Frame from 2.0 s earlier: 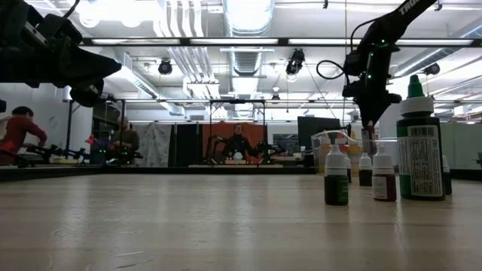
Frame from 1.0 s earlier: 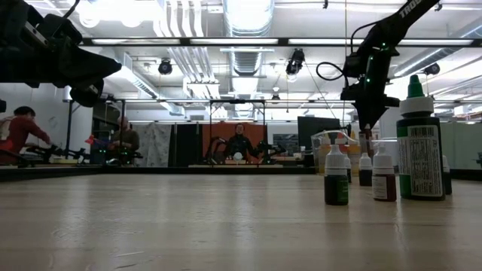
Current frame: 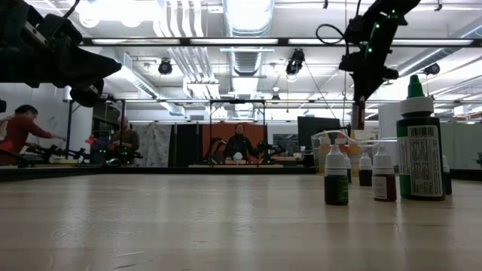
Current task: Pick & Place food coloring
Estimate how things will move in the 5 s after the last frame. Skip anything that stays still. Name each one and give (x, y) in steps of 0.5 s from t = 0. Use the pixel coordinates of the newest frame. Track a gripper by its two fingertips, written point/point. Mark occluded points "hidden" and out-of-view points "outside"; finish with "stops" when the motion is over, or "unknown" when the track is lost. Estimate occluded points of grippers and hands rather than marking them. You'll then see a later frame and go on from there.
large red food coloring bottle: (359, 113) (339, 117) (330, 125) (328, 129) (324, 129) (324, 134) (324, 137) (324, 140) (324, 143) (324, 145) (324, 148)
right gripper: (355, 102)/(364, 101) (337, 106)/(344, 104) (327, 113)/(332, 112) (325, 117)/(330, 117) (321, 114)/(325, 116) (322, 120)/(327, 123) (322, 122)/(328, 126) (323, 126)/(329, 129) (324, 129)/(330, 133) (324, 133)/(330, 136) (325, 135)/(330, 139)

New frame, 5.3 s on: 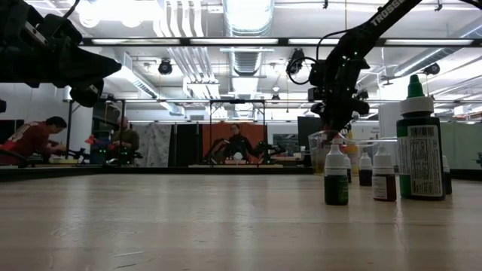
right gripper: (325, 137)/(330, 141) (325, 137)/(330, 141) (325, 136)/(330, 141) (325, 136)/(330, 140) (324, 135)/(330, 139) (317, 125)/(323, 129) (316, 97)/(321, 99) (332, 93)/(339, 92) (344, 88)/(352, 86) (347, 77)/(353, 77) (356, 62)/(372, 55)

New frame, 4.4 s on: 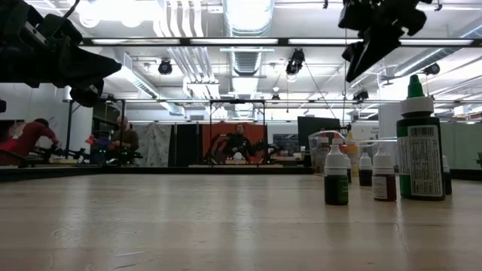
large green food coloring bottle: (419, 141) (419, 141) (419, 141) (419, 141) (419, 141) (419, 141) (419, 141) (419, 141) (412, 130) (394, 105) (367, 82)
right gripper: (346, 80)/(349, 82) (354, 65)/(369, 59) (363, 50)/(388, 36) (373, 40)/(410, 20) (389, 50)/(446, 31) (397, 70)/(465, 55) (392, 106)/(457, 100) (391, 114)/(447, 110) (388, 106)/(431, 103) (376, 83)/(410, 79) (357, 61)/(380, 59)

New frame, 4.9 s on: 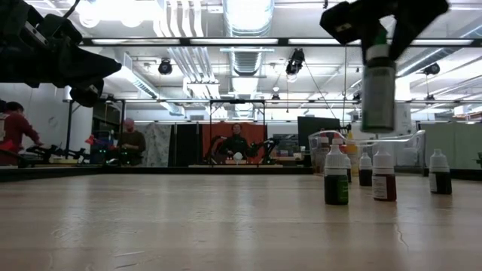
large green food coloring bottle: (379, 84) (319, 72) (326, 87) (336, 97) (346, 107) (355, 118) (362, 127) (365, 130) (366, 131) (368, 132) (369, 140)
right gripper: (367, 64)/(393, 60) (317, 50)/(327, 53) (323, 69)/(329, 72) (333, 82)/(339, 83) (343, 95)/(349, 94) (350, 107)/(359, 105) (355, 116)/(366, 114) (357, 121)/(370, 118) (360, 121)/(372, 119) (362, 122)/(374, 120) (363, 131)/(374, 130)

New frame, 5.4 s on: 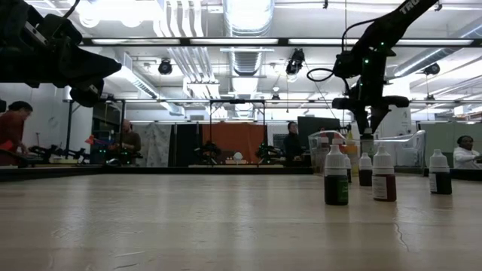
right gripper: (361, 135)/(373, 133) (359, 139)/(372, 137) (358, 140)/(371, 139) (358, 141)/(371, 139) (357, 141)/(370, 139) (356, 140)/(370, 139) (357, 136)/(371, 135) (354, 117)/(366, 118) (349, 95)/(359, 99) (352, 87)/(358, 91) (348, 89)/(352, 91)

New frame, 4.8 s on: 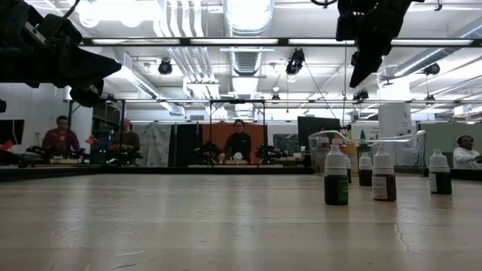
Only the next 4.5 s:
right gripper: (350, 86)/(354, 88) (344, 93)/(348, 94) (339, 103)/(344, 104) (337, 129)/(346, 129) (341, 151)/(352, 151) (341, 156)/(351, 157) (339, 160)/(349, 161) (339, 159)/(349, 160) stops

